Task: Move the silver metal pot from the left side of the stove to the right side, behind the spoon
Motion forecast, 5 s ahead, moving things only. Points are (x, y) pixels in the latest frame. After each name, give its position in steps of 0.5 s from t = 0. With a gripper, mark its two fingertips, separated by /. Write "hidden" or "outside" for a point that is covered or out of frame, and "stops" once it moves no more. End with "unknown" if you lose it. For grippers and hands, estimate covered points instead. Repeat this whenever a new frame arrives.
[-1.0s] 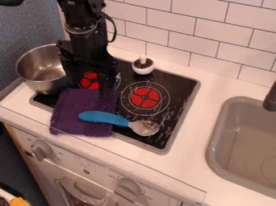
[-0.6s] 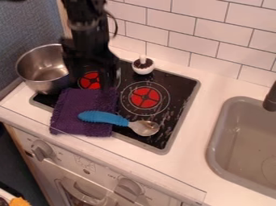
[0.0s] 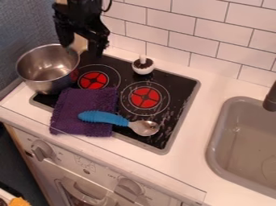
silver metal pot: (48, 68) (48, 68) (47, 67) (46, 66) (45, 65) (55, 54) (110, 48) (151, 62) (158, 76) (160, 80) (160, 80)
black robot gripper: (65, 46)/(97, 56) (61, 64)/(89, 72) (65, 83)/(77, 89) (65, 82)/(75, 88) (66, 82)/(73, 87) (79, 73)/(85, 77) (132, 70)/(137, 75) (168, 85)/(173, 91) (172, 96)/(177, 105) (173, 95)/(183, 109) (168, 95)/(189, 117)

